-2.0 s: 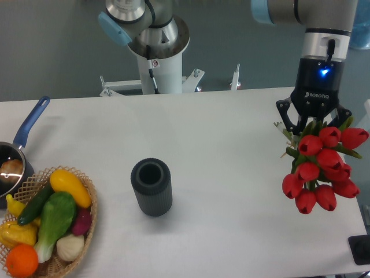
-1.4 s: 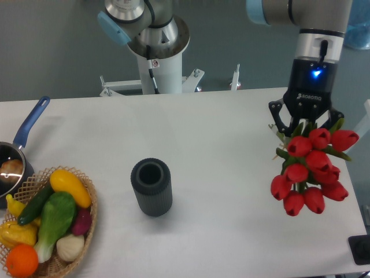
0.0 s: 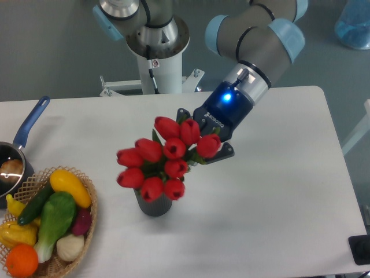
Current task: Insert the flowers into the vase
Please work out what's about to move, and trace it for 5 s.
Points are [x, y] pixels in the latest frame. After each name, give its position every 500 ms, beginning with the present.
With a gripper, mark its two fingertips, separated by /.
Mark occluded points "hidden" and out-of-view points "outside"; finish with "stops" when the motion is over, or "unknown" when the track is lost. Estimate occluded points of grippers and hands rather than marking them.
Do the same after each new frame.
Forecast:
red tulip bouquet: [164, 158] [144, 141] [126, 129] [119, 128] [117, 130] [117, 132] [119, 139] [120, 146] [125, 147] [130, 149] [135, 152]
gripper: [175, 170]/[173, 169] [159, 159]/[157, 158] [136, 155]/[134, 153] [128, 155]/[127, 153] [127, 156]/[125, 154] [127, 157]/[126, 155] [128, 162]/[127, 160] [129, 169]/[128, 167] [130, 168]/[129, 167] [142, 168]/[141, 167] [145, 168]/[144, 166]

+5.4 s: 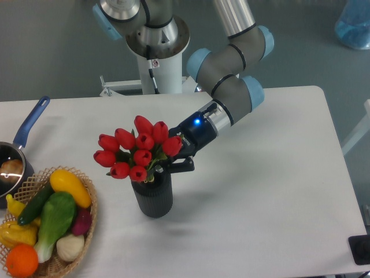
red tulip bouquet: [139, 154] [142, 156] [147, 160] [158, 160] [152, 166] [149, 169] [146, 169] [143, 170] stops
gripper: [145, 173]/[143, 170] [149, 176]/[146, 172] [153, 180]/[145, 171] [157, 184]/[144, 168] [161, 186]/[144, 165] [171, 186]/[148, 161] [179, 186]/[157, 162] [202, 184]/[178, 161] [246, 178]/[219, 159] [316, 142]/[283, 130] [358, 60]/[321, 59]

